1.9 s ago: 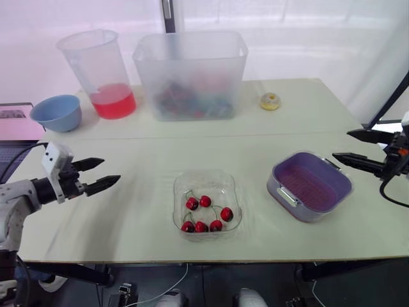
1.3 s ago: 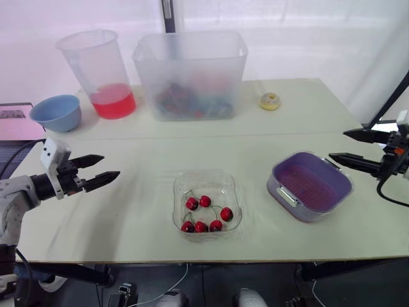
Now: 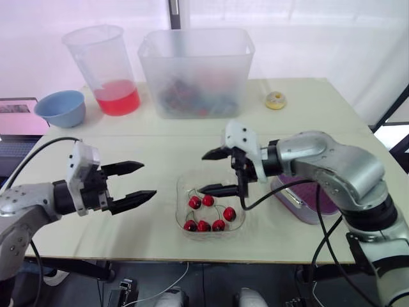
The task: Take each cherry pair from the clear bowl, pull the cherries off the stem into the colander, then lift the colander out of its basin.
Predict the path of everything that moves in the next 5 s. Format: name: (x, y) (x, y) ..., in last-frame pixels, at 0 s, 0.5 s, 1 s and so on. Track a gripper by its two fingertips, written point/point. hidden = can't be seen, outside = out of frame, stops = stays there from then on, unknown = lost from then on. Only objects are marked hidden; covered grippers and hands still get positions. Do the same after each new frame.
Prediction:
red cherry: (208, 201) (206, 201) (204, 201) (202, 201) (204, 194) (205, 164) (201, 129) (194, 125) (193, 128) (191, 123) (198, 135)
red cherry: (195, 203) (192, 203) (190, 203) (188, 202) (190, 195) (189, 168) (185, 134) (178, 131) (177, 134) (178, 130) (183, 138)
green forked cherry stem: (194, 193) (192, 193) (190, 193) (188, 192) (190, 185) (190, 154) (184, 120) (178, 118) (176, 120) (176, 116) (182, 125)
left gripper: (144, 165)/(157, 191) (147, 171)/(157, 199) (150, 177)/(157, 207) (152, 180)/(157, 212) (154, 173)/(160, 204) (160, 148)/(169, 169) (170, 111)/(183, 115) (178, 110)/(187, 112) (176, 109)/(184, 110) (179, 103)/(185, 105) (191, 114)/(196, 117)
right gripper: (201, 158)/(197, 191) (201, 170)/(198, 198) (200, 183)/(198, 205) (200, 192)/(199, 207) (204, 189)/(204, 198) (206, 159)/(206, 169) (201, 123)/(203, 135) (195, 118)/(197, 133) (194, 121)/(196, 136) (199, 104)/(195, 138) (238, 70)/(223, 100)

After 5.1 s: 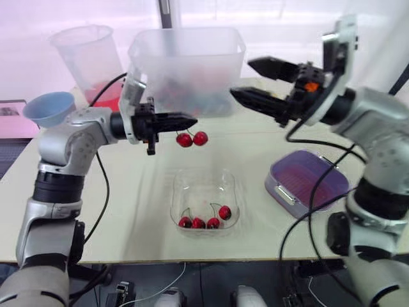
red cherry: (200, 138) (213, 151) (213, 152) (212, 154) (218, 159) (241, 162) (321, 168) (302, 177) (300, 171) (295, 168) hidden
red cherry: (185, 140) (194, 149) (195, 152) (195, 152) (196, 153) (196, 151) (199, 147) (199, 148) (204, 144) (206, 141) (206, 138)
green forked cherry stem: (183, 127) (194, 136) (195, 138) (195, 138) (197, 139) (198, 139) (202, 136) (202, 136) (206, 132) (208, 129) (208, 129)
left gripper: (194, 117)/(198, 121) (207, 127)/(211, 130) (208, 129)/(211, 132) (207, 129)/(211, 132) (208, 129)/(211, 133) (206, 127)/(210, 130) (210, 123)/(213, 127) (210, 123)/(213, 127) (213, 119)/(217, 122) (215, 115)/(219, 119) (215, 115)/(219, 118)
right gripper: (247, 62)/(229, 90) (215, 131)/(209, 156) (210, 144)/(206, 157) (213, 146)/(207, 156) (219, 151)/(214, 161) (242, 155)/(236, 164) (321, 163)/(317, 172) (324, 153)/(312, 173) (243, 133)/(235, 155) (210, 134)/(202, 152) (209, 138)/(200, 148)

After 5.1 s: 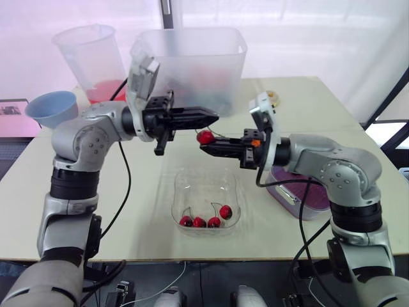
red cherry: hidden hidden (302, 173) (300, 172) (300, 172) (300, 172) (300, 172) (301, 171) (293, 169) (297, 169) hidden
red cherry: (206, 138) (211, 151) (261, 156) (303, 184) (313, 198) (315, 203) (315, 205) (315, 205) (310, 202) stops
green forked cherry stem: (208, 129) (210, 129) (210, 129) (208, 130) (188, 140) (139, 165) (124, 180) (119, 194) (112, 199) stops
left gripper: (215, 114)/(219, 118) (215, 114)/(219, 117) (214, 113)/(218, 117) (212, 115)/(216, 117) (191, 126)/(195, 129) (143, 152)/(147, 153) (130, 156)/(134, 157) (127, 154)/(132, 156) (161, 131)/(166, 157) (176, 157)/(176, 194) (161, 162)/(165, 196)
right gripper: (208, 138)/(199, 147) (213, 151)/(206, 159) (264, 157)/(257, 164) (314, 174)/(308, 186) (315, 158)/(305, 182) (291, 128)/(283, 155) (284, 125)/(277, 153) (282, 129)/(275, 158) (240, 155)/(242, 188) (212, 175)/(217, 208) (217, 191)/(224, 215)

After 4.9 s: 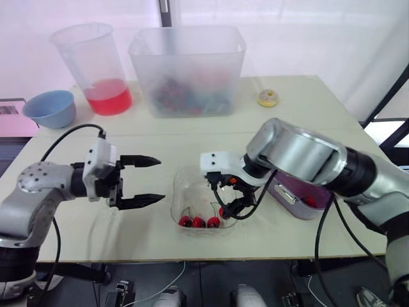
red cherry: (311, 202) (311, 202) (310, 201) (308, 200) (306, 199) (305, 197) (303, 196) (303, 196) (302, 195) hidden (295, 190)
red cherry: (225, 212) (227, 212) (225, 206) (221, 195) (217, 184) (213, 168) (210, 155) (212, 159) (217, 189) (216, 201) (212, 199)
red cherry: (213, 223) (216, 224) (213, 218) (208, 207) (204, 196) (202, 180) (201, 167) (201, 170) (206, 200) (204, 209) (200, 208)
green forked cherry stem: (214, 208) (216, 208) (215, 202) (211, 191) (207, 178) (205, 162) (203, 148) (204, 151) (210, 181) (209, 192) (204, 192)
left gripper: (162, 162)/(166, 196) (158, 162)/(165, 195) (159, 160)/(167, 192) (164, 156)/(172, 187) (170, 151)/(179, 180) (185, 141)/(195, 164) (198, 133)/(208, 149) (200, 127)/(209, 137) (177, 127)/(186, 138) (164, 150)/(170, 167) (166, 150)/(171, 167)
right gripper: (216, 189)/(223, 214) (222, 200)/(226, 216) (222, 199)/(225, 210) (219, 190)/(222, 199) (216, 179)/(218, 187) (212, 163)/(215, 171) (210, 149)/(212, 158) (211, 153)/(214, 162) (215, 182)/(218, 190) (214, 189)/(216, 201) (207, 169)/(211, 199)

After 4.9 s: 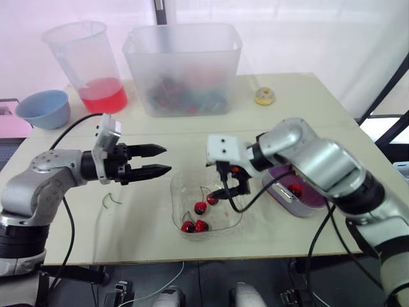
red cherry: (295, 190) hidden hidden hidden hidden (291, 185) (289, 184) stops
red cherry: (212, 199) (212, 198) (211, 198) (210, 197) (209, 191) (208, 169) (213, 130) (211, 113) (206, 115) (204, 113) (202, 116)
red cherry: (200, 208) (199, 207) (199, 207) (199, 207) (198, 203) (195, 183) (201, 142) (201, 126) (196, 129) (192, 127) (191, 127)
green forked cherry stem: (204, 192) (203, 192) (202, 193) (201, 192) (200, 187) (197, 164) (202, 123) (203, 106) (199, 109) (196, 108) (195, 107)
left gripper: (167, 150)/(172, 168) (164, 149)/(169, 167) (164, 149)/(169, 167) (166, 148)/(171, 166) (166, 145)/(171, 163) (167, 131)/(172, 147) (175, 107)/(182, 117) (190, 92)/(200, 97) (197, 93)/(206, 95) (196, 97)/(203, 99) (197, 98)/(203, 99)
right gripper: (206, 166)/(209, 196) (210, 184)/(217, 210) (209, 190)/(214, 209) (208, 193)/(211, 201) (208, 187)/(211, 196) (209, 163)/(212, 172) (215, 124)/(217, 134) (214, 110)/(214, 119) (210, 112)/(209, 121) (208, 110)/(208, 119) (206, 113)/(205, 122)

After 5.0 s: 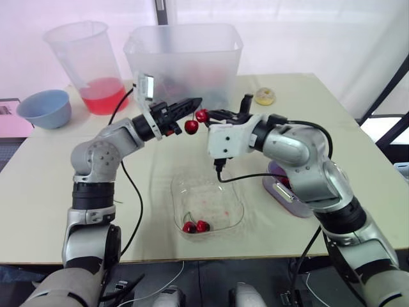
red cherry: (202, 116) (197, 116) (198, 133) (205, 147) (210, 149) (214, 157) (242, 166) (303, 170) (321, 174) (309, 178) (302, 180)
red cherry: (191, 127) (186, 127) (184, 141) (190, 154) (194, 157) (196, 158) (197, 156) (195, 152) (197, 148) (200, 144) (201, 141)
green forked cherry stem: (195, 107) (190, 108) (192, 122) (201, 134) (206, 137) (207, 139) (208, 139) (206, 135) (207, 131) (209, 127) (211, 124)
left gripper: (197, 98)/(203, 99) (193, 98)/(199, 99) (198, 112)/(202, 114) (208, 126)/(212, 129) (212, 129)/(216, 132) (214, 130)/(218, 132) (214, 128)/(218, 131) (211, 124)/(215, 126) (212, 119)/(216, 121) (214, 114)/(219, 116) (215, 111)/(220, 113)
right gripper: (206, 113)/(205, 122) (236, 109)/(222, 134) (231, 133)/(220, 156) (215, 144)/(203, 161) (211, 143)/(197, 156) (213, 153)/(202, 163) (240, 162)/(231, 172) (302, 165)/(293, 176) (299, 157)/(292, 167) (255, 141)/(248, 149) (216, 130)/(208, 138)

